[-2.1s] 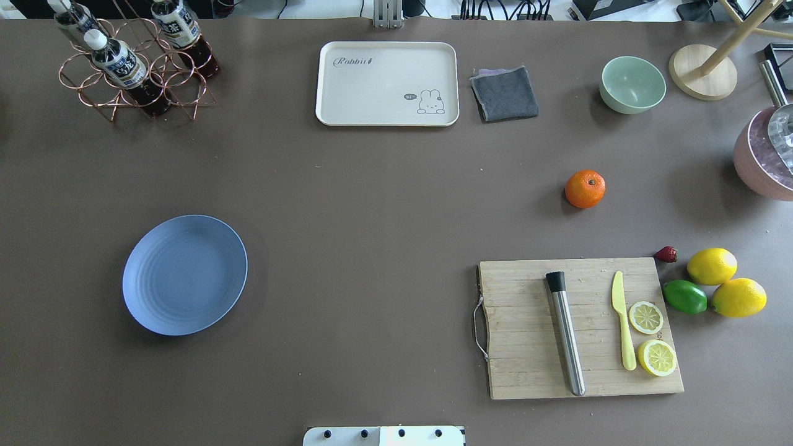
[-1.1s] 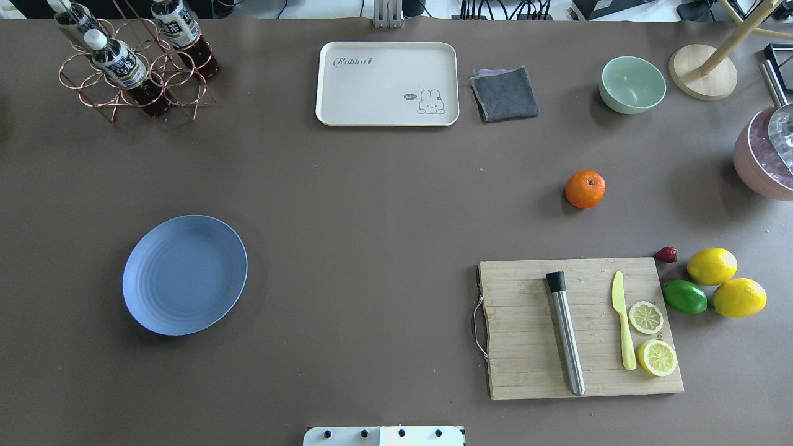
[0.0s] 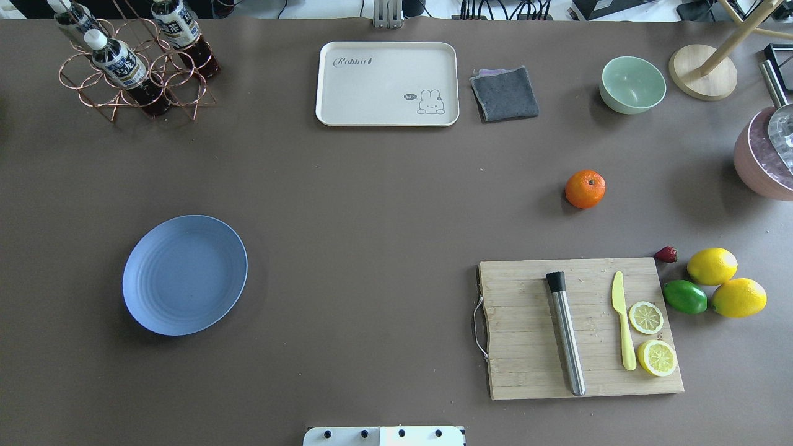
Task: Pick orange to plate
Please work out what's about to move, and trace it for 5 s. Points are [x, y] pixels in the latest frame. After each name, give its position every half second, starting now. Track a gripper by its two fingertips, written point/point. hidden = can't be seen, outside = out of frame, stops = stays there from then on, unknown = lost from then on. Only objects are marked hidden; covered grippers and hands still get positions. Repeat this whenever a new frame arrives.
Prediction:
blue plate: [185, 275] [185, 275] [185, 275] [185, 275] [189, 277] [220, 269] [275, 245] [337, 229] [378, 219] stops
robot's left gripper: outside outside/[27, 218] [78, 253]/[113, 253] [115, 271]/[150, 270] [137, 276]/[148, 276] [154, 274]/[156, 274] [225, 235]/[226, 235] [305, 215]/[307, 214] [324, 220]/[325, 220] [282, 193]/[308, 189] [158, 134]/[200, 131]
robot's right gripper: outside outside [718, 180]/[770, 181] [709, 182]/[760, 183] [709, 183]/[760, 183] [709, 182]/[760, 183] [709, 182]/[760, 183] [709, 183]/[760, 183] [707, 184]/[758, 184] [699, 185]/[749, 185] [650, 181]/[697, 179]

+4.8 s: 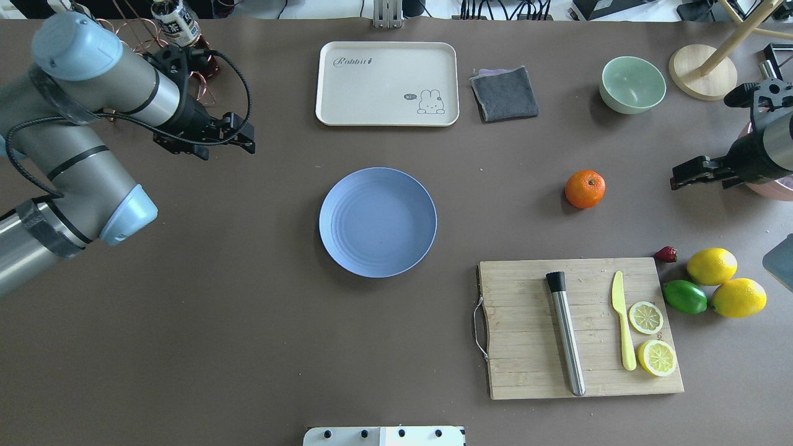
orange: [585, 188] [585, 188] [585, 188] [585, 188] [585, 188] [579, 189] [539, 181] [478, 182] [397, 195] [378, 203] [377, 209]
robot's left gripper: [209, 156]/[250, 150] [43, 100]/[88, 103] outside outside outside outside outside outside outside outside outside
robot's right gripper: [673, 184]/[722, 182] [613, 178]/[659, 174] [582, 172]/[626, 167] [570, 175]/[613, 170] [565, 188]/[606, 182] [558, 188]/[592, 185] [536, 182]/[570, 179] [450, 174]/[487, 177] [372, 187]/[408, 193] [359, 204]/[394, 209] [361, 208]/[395, 213]

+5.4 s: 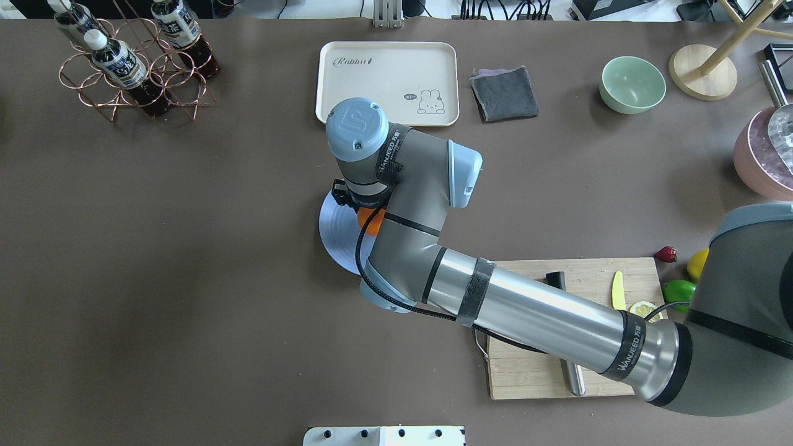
robot's right gripper: [361, 209]/[397, 214] [352, 200]/[397, 206] [402, 148]/[450, 154] [595, 119]/[642, 112] outside outside outside outside outside stops

